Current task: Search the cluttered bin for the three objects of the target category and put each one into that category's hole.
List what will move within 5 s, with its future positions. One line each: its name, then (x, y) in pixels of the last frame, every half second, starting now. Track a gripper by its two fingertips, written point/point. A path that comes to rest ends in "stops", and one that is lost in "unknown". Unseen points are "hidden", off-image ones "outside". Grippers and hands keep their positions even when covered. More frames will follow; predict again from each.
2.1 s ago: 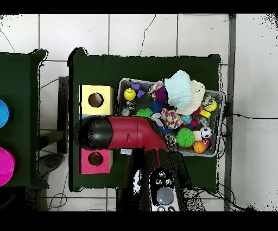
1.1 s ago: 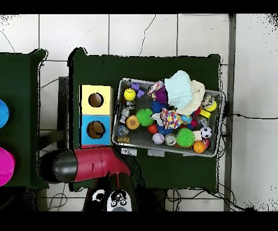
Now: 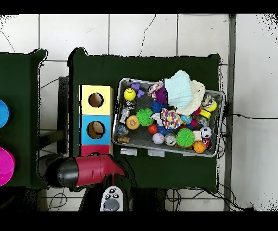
gripper: (89, 166)/(89, 166) (91, 166)/(91, 166) (95, 164)/(95, 164) (96, 161)/(101, 168) (96, 161)/(101, 168) (94, 159)/(100, 167) (98, 157)/(103, 165) (99, 157)/(104, 165) (95, 158)/(101, 166) (103, 153)/(108, 160) (116, 133)/(122, 139)

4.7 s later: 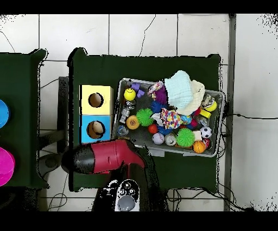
light blue cloth: (179, 90) (179, 90) (179, 90) (179, 90) (179, 90) (179, 90) (179, 89) (178, 88) (179, 90) (180, 91) (167, 90)
cream cloth: (192, 97) (192, 97) (192, 97) (192, 97) (192, 97) (192, 97) (193, 96) (193, 95) (194, 94) (195, 93) (185, 95)
polka dot cloth: (169, 118) (169, 118) (169, 118) (169, 118) (169, 118) hidden (169, 118) (169, 118) (168, 118) (166, 119) (155, 122)
purple spiky ball: (161, 95) (161, 95) (161, 95) (161, 95) (161, 95) (161, 95) (161, 95) (161, 95) (161, 95) (161, 94) (149, 92)
pink floral cloth: (156, 89) (156, 89) (156, 89) (156, 89) (156, 89) (156, 89) (156, 89) (156, 89) (156, 89) (155, 88) (145, 86)
gripper: (111, 142)/(118, 149) (122, 121)/(128, 128) (140, 103)/(147, 109) (151, 96)/(159, 101) (166, 88)/(175, 93) (183, 93)/(191, 98) (190, 99)/(197, 103) (185, 99)/(192, 103) (186, 98)/(192, 104) (186, 98)/(189, 104) (166, 98)/(169, 104)

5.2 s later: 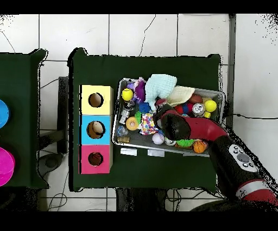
light blue cloth: (159, 89) (150, 93) (149, 95) (149, 97) (152, 102) (152, 103) (152, 105) stops
cream cloth: (179, 95) (162, 105) (160, 106) (157, 108) stops
polka dot cloth: (148, 124) hidden hidden hidden hidden hidden (145, 133) stops
purple spiky ball: (141, 90) (135, 87) (135, 88) (136, 89) (139, 93) stops
gripper: (159, 98)/(163, 105) (138, 104)/(142, 109) (137, 106)/(142, 111) (139, 112)/(145, 117) (150, 124)/(156, 129) (164, 123)/(170, 130) (168, 117)/(174, 124) (166, 102)/(171, 109) (161, 70)/(167, 78) (150, 46)/(157, 53) (145, 53)/(151, 60)

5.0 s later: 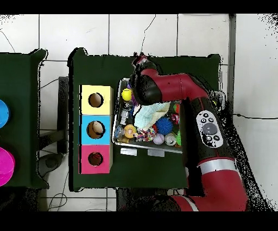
light blue cloth: (151, 106) (151, 106) (151, 106) (153, 109) (155, 110) (156, 111) (153, 117) (145, 128) (140, 138) (142, 132) (143, 128)
cream cloth: (156, 108) (156, 108) (156, 108) (157, 109) (157, 110) (157, 111) (152, 114) (141, 117) (132, 121) (132, 120) (132, 117)
polka dot cloth: (145, 133) (145, 133) (145, 133) (146, 135) (146, 135) (146, 135) (144, 138) (139, 136) (130, 136) (134, 133) (137, 129)
purple spiky ball: (139, 93) hidden hidden (139, 100) (139, 100) (141, 100) (146, 101) (153, 101) (156, 104) hidden hidden
pink floral cloth: hidden hidden hidden (142, 91) (144, 90) (146, 88) (149, 89) stops
gripper: (145, 54)/(151, 61) (143, 80)/(149, 86) (145, 90)/(150, 97) (149, 93)/(154, 99) (155, 96)/(161, 102) (164, 100)/(170, 106) (165, 104)/(169, 111) (153, 121)/(157, 129) (134, 134)/(139, 141) (136, 114)/(142, 120) (138, 109)/(145, 113)

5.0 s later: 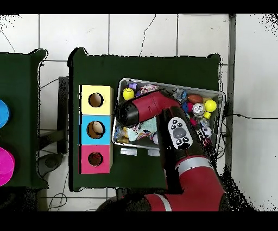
light blue cloth: (143, 128) (145, 126) (146, 123) stops
cream cloth: (132, 117) (132, 113) (132, 111) stops
gripper: (139, 107)/(146, 111) (147, 97)/(153, 103) (152, 83)/(158, 90) (153, 76)/(159, 83) (148, 69)/(155, 75) (146, 74)/(152, 79) (149, 74)/(155, 79) (152, 74)/(158, 80) (153, 75)/(159, 81) (154, 78)/(160, 84) (155, 84)/(161, 90)

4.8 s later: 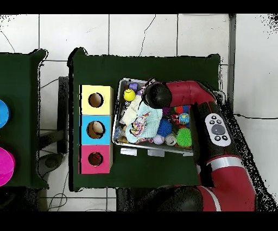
pale yellow plush toy: hidden hidden hidden hidden (161, 93) (161, 93) (161, 92) (163, 91) (170, 83) (171, 86) hidden
gripper: (155, 83)/(160, 89) (156, 86)/(162, 92) (159, 97)/(164, 103) (158, 93)/(163, 99) (157, 89)/(163, 94) (159, 90)/(162, 93) (161, 91)/(161, 91) (163, 91)/(163, 91) (171, 81)/(171, 81) (172, 91)/(172, 91) (146, 108)/(146, 108)

